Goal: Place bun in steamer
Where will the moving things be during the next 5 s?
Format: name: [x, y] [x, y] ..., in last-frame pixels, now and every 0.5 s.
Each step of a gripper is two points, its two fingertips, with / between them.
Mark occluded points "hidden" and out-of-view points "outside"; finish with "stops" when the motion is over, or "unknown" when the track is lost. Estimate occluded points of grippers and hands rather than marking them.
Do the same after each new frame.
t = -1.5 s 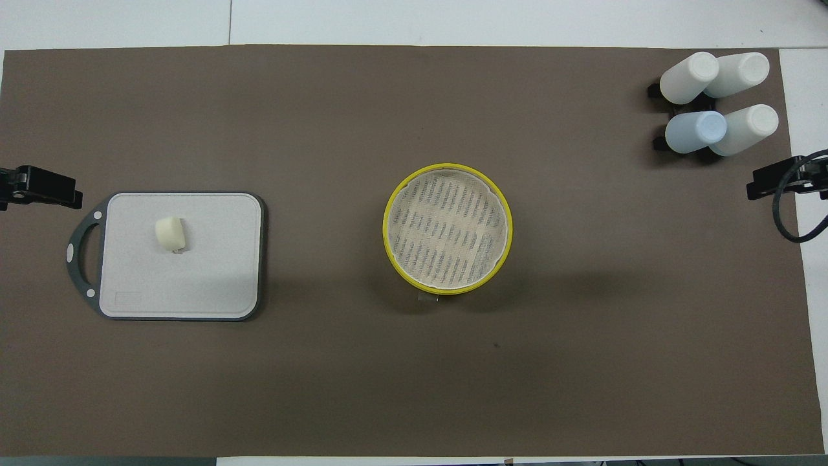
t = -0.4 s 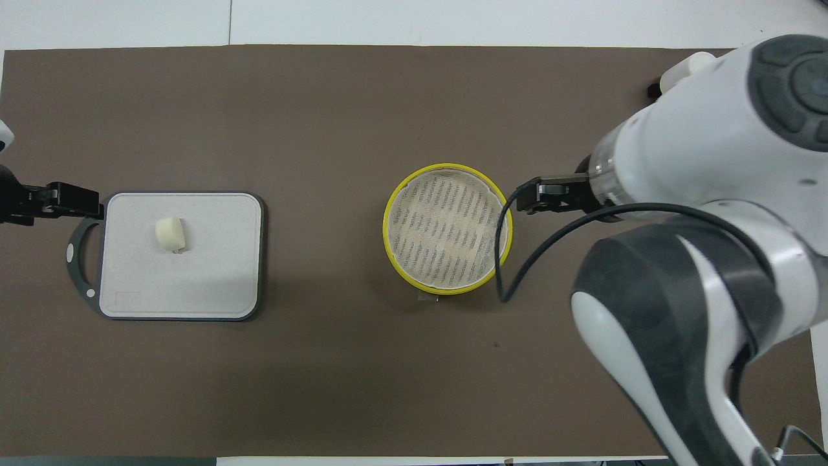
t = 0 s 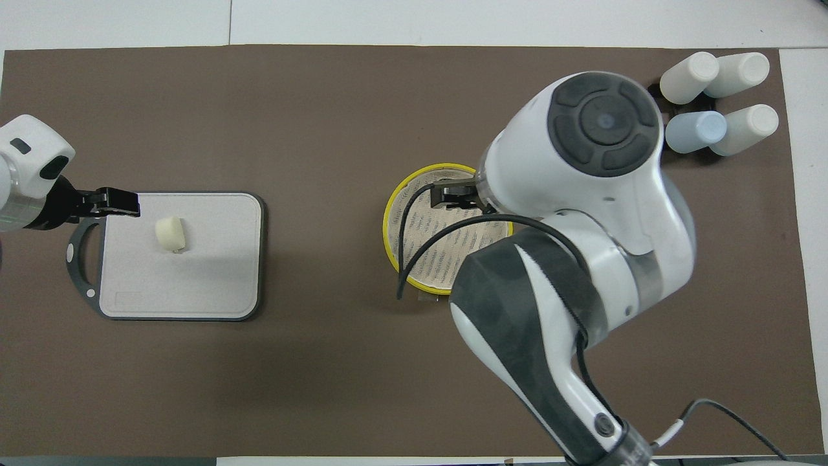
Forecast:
small white bun: [171, 234] [171, 234] [171, 234] [170, 234] [164, 230] [154, 215] [174, 214] [298, 210] [423, 216] hidden [441, 230]
yellow-rimmed woven steamer lid: [448, 228] [448, 228] [448, 228] [448, 228] [448, 228] [448, 228] [499, 184] [581, 156] [608, 150] [607, 151] [604, 158]
robot's left gripper: [134, 209]/[76, 215] [175, 215]/[127, 221] [185, 225]/[144, 230] [184, 229]/[152, 233] [168, 223]/[157, 225] [159, 205]/[148, 209] [168, 204]/[157, 208] [285, 192]/[275, 198] [435, 212]/[424, 217] [446, 223]/[425, 233] [420, 195]/[377, 220]
robot's right gripper: [510, 201]/[449, 202] [441, 220]/[383, 221] [405, 212]/[350, 212] [411, 221]/[359, 222] [403, 232]/[356, 233] [388, 232]/[382, 232] [409, 204]/[404, 205] [538, 145]/[533, 145] [542, 153]/[537, 153] [544, 152]/[539, 153] [537, 154]/[532, 154]

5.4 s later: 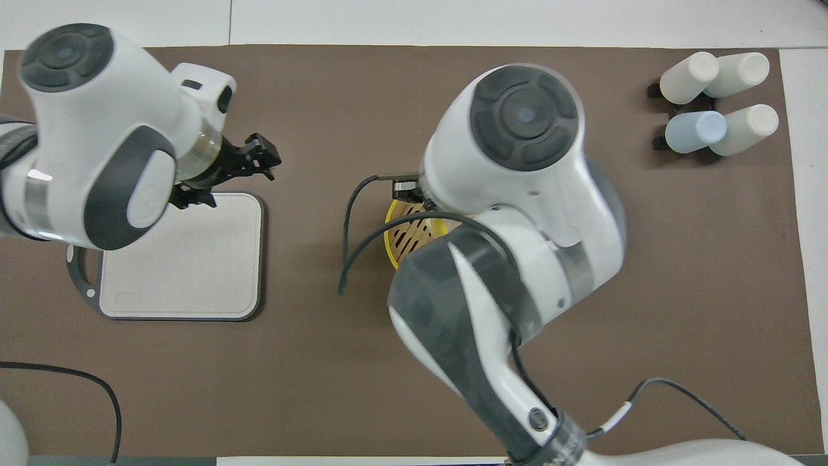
robot's left gripper: [261, 174]/[209, 199] [123, 187]/[69, 201] [143, 189]/[87, 198] [97, 190]/[33, 197] [103, 197]/[39, 203] [100, 192]/[36, 199] [99, 189]/[35, 195] [107, 187]/[43, 192] [111, 187]/[48, 191] [111, 187]/[47, 191] [99, 193]/[32, 197]
robot's right gripper: [433, 201]/[428, 201] [388, 219]/[384, 219] [379, 219]/[375, 219] [385, 225]/[381, 225] [387, 228]/[383, 228] [400, 219]/[368, 219] [582, 162]/[518, 170] [763, 157]/[694, 164] [793, 191]/[726, 193] [807, 189]/[738, 189] [812, 188]/[743, 188]

